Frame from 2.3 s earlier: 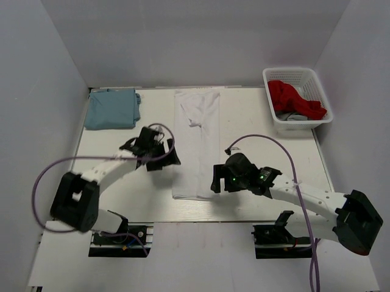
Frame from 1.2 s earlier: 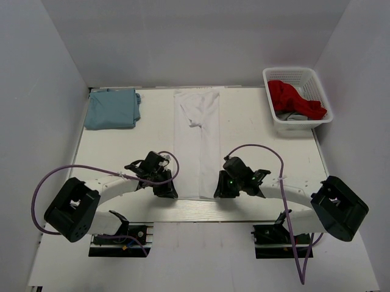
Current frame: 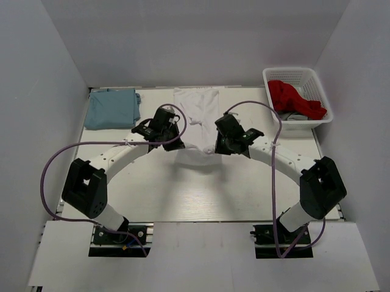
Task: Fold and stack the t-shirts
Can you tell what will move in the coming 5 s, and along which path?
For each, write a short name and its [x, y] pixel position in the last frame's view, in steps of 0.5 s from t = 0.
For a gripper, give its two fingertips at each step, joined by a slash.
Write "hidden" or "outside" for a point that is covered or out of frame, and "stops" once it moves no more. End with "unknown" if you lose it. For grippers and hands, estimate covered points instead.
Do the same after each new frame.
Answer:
white t-shirt: [197, 128] [197, 124] [197, 122] [197, 121] [197, 121] [197, 121] [197, 121] [197, 133] [196, 153] [196, 166] [193, 162]
robot's left gripper: [184, 146]/[184, 146] [182, 129]/[182, 129] [180, 122]/[180, 122] [170, 112]/[185, 106] [164, 146]/[180, 140] [167, 154]/[177, 150] [173, 151]/[176, 150] [173, 159]/[173, 159] [169, 169]/[169, 169] [167, 171]/[167, 171] [164, 150]/[164, 150]
robot's right gripper: [217, 150]/[217, 150] [218, 130]/[218, 130] [214, 122]/[214, 122] [207, 115]/[221, 120] [213, 139]/[227, 143] [210, 149]/[223, 153] [214, 151]/[217, 152] [218, 154]/[218, 154] [227, 175]/[227, 175] [226, 174]/[226, 174] [220, 153]/[220, 153]

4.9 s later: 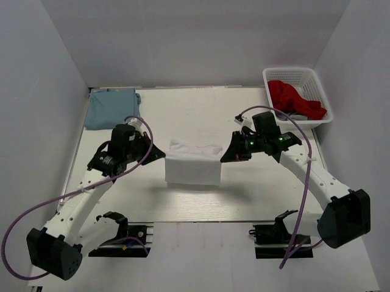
white t-shirt: [193, 164] [193, 158] [194, 153] [193, 152] [193, 151] [193, 151] [193, 151] [193, 151] [190, 150] [192, 148] [172, 138]
robot's left gripper: [164, 154]/[164, 154] [167, 137]/[167, 137] [171, 130]/[171, 130] [163, 130]/[179, 122] [171, 141]/[185, 135] [173, 163]/[187, 156] [166, 153]/[182, 147] [160, 152]/[177, 149] [167, 150]/[176, 149] [174, 143]/[174, 143] [154, 126]/[154, 126]
robot's right gripper: [221, 160]/[221, 160] [220, 144]/[220, 144] [220, 140]/[220, 140] [215, 134]/[226, 141] [207, 136]/[218, 140] [204, 161]/[215, 166] [207, 156]/[219, 158] [214, 151]/[228, 152] [217, 152]/[232, 152] [221, 149]/[236, 150] [223, 148]/[239, 148]

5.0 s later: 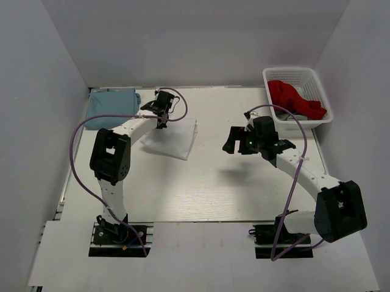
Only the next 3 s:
white t-shirt: [171, 138] [151, 121] [132, 102] [124, 100] [115, 104] stops
robot's left gripper: [154, 125]/[154, 125] [137, 101]/[137, 101] [119, 83]/[119, 83] [112, 83]/[112, 83] [92, 98]/[102, 97] [93, 101]/[112, 97] [147, 146]/[163, 146]
robot's right gripper: [223, 148]/[239, 148] [224, 147]/[240, 147] [222, 146]/[237, 146] [220, 144]/[235, 145] [218, 140]/[234, 141] [221, 141]/[237, 143] [235, 155]/[251, 156]

